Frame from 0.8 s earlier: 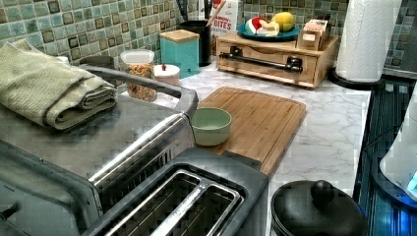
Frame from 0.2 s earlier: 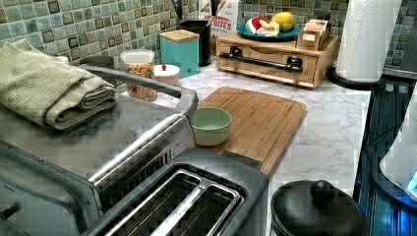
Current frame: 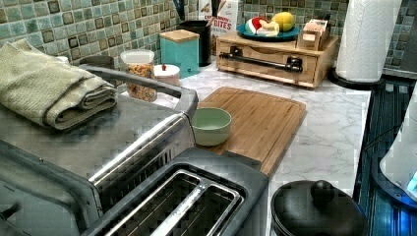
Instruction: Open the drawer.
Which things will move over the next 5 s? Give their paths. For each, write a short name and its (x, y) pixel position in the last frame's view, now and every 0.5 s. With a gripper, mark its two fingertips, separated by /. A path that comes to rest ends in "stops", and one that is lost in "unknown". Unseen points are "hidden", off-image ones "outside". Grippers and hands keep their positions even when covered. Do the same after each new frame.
robot gripper: (181, 20)/(214, 18) (192, 25)/(215, 21) (215, 32)/(233, 25) (239, 41)/(255, 35) (241, 47)/(257, 39) (240, 51)/(256, 41) (241, 55)/(256, 44) (241, 59)/(255, 48) (242, 64)/(256, 53) (242, 68)/(256, 58) (243, 72)/(257, 62)

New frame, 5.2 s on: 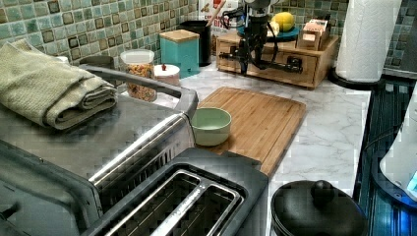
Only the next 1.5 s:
robot gripper: (244, 74)/(257, 63) (247, 82)/(260, 70) (248, 85)/(261, 75) (244, 84)/(260, 77)

